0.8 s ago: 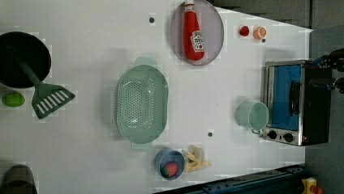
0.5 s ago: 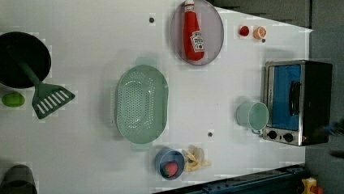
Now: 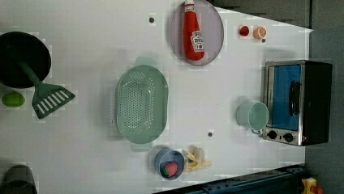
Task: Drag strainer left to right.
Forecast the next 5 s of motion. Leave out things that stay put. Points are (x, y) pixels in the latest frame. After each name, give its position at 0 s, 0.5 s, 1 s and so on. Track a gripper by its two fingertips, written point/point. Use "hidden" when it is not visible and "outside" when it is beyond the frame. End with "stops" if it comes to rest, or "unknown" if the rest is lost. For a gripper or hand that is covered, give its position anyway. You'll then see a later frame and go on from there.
green oval strainer: (141, 104) (141, 104) (141, 104) (144, 106) (147, 109) (149, 108) (155, 107) (172, 106) (190, 105) (203, 102) (216, 103)
black robot gripper: outside (230, 120)/(254, 138) (183, 111)/(198, 136) (154, 108)/(165, 134) (142, 108)/(150, 132) (148, 103)/(155, 127) (163, 94)/(167, 120) (179, 92)/(182, 116) (195, 90)/(196, 114) (209, 88)/(209, 111) (218, 90)/(219, 111)

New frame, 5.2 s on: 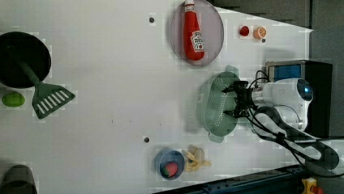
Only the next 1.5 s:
green oval strainer: (221, 104) (226, 105) (231, 105) (233, 106)
black robot gripper: (221, 91)/(223, 112) (230, 92)/(234, 113) (238, 93)/(245, 115) (243, 94)/(251, 115)

